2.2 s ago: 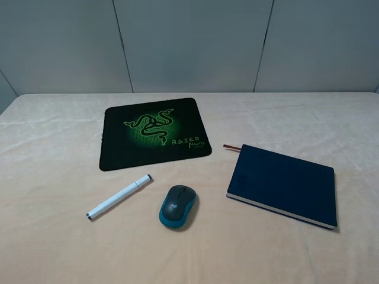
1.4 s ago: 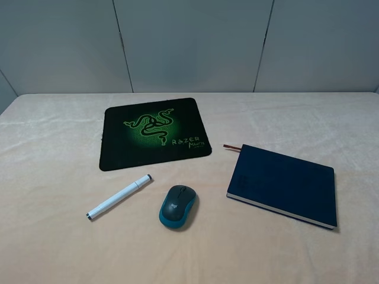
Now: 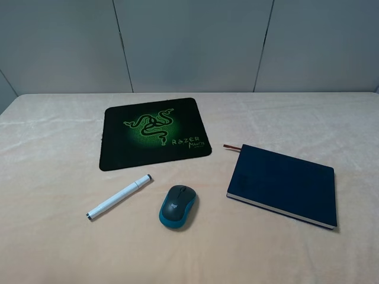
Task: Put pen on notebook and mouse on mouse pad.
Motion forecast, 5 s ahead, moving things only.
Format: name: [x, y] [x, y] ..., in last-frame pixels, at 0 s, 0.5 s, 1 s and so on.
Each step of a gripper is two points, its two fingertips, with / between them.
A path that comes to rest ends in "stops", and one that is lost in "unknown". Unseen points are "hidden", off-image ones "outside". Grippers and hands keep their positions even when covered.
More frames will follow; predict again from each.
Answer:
teal and gray computer mouse: [177, 206] [177, 206] [177, 206] [177, 206] [177, 206] [177, 206] [177, 206] [176, 206] [174, 206] [173, 203] [172, 195]
black robot gripper: outside [9, 159]/[68, 162] [59, 174]/[113, 179] [100, 185]/[152, 191] [133, 193]/[183, 200] [151, 198]/[200, 205] [152, 205]/[201, 213] [156, 208]/[194, 215] [160, 208]/[189, 215] [159, 205]/[190, 212] [158, 197]/[190, 204]

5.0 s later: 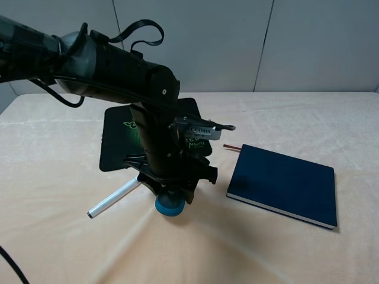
teal and gray computer mouse: [172, 194] [170, 193] [167, 194] [166, 194] [166, 196] [164, 181] [155, 150] [142, 122] [133, 112] [134, 119] [138, 126]
white marker pen: [118, 194] [107, 179] stops
black robot gripper: [158, 196]/[190, 204] [156, 196]/[188, 204] [152, 197]/[185, 205] [152, 196]/[184, 204] [152, 197]/[183, 205] [150, 182]/[181, 190] [141, 151]/[171, 157] [128, 122]/[155, 126] [120, 110]/[145, 112] [122, 117]/[146, 118] [124, 123]/[151, 124]

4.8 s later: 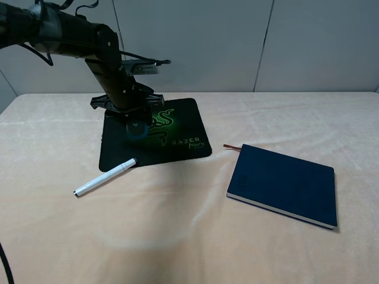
black robot gripper: [125, 124]/[150, 125] [121, 122]/[155, 122] [117, 120]/[160, 119] [112, 121]/[155, 122] [93, 125]/[139, 130] [75, 129]/[123, 139] [72, 154]/[116, 167] [75, 168]/[116, 183] [80, 172]/[120, 186] [85, 173]/[121, 185] [94, 174]/[114, 181]

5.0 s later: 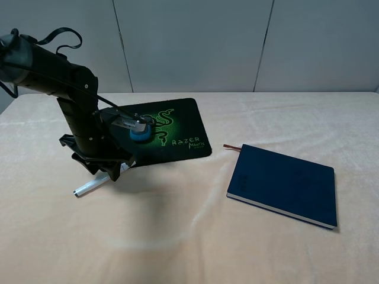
white marker pen: [105, 178] [104, 178] [101, 180] [97, 166] [115, 152] [170, 141] [223, 134] [257, 147] [270, 156] [278, 167] [279, 172]
black robot gripper: [94, 174]/[114, 181] [96, 177]/[114, 183] [99, 179]/[108, 183] [95, 164]/[105, 167] [112, 149]/[123, 152] [167, 138]/[177, 142] [220, 132]/[229, 136] [253, 146]/[263, 151] [265, 155]/[274, 162] [274, 165]/[281, 174] [274, 167]/[283, 179]

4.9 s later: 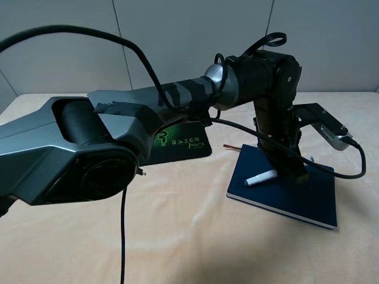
black robot gripper: [275, 167]/[282, 178] [272, 161]/[288, 184] [264, 134]/[292, 170] [242, 104]/[278, 145] [218, 73]/[259, 117] outside outside outside outside outside outside

